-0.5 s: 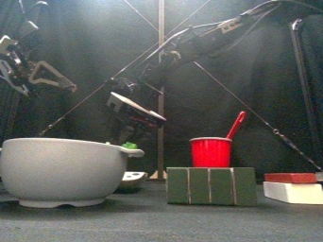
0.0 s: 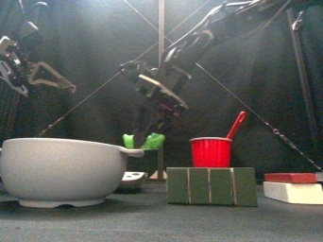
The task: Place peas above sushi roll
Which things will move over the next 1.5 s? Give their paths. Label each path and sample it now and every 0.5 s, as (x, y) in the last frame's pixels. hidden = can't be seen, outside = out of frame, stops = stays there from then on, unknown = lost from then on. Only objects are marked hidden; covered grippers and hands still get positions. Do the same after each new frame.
green pea pod: (144, 142) (182, 151) (192, 165) (200, 176)
robot's right gripper: (143, 132) (185, 141) (193, 153) (197, 169)

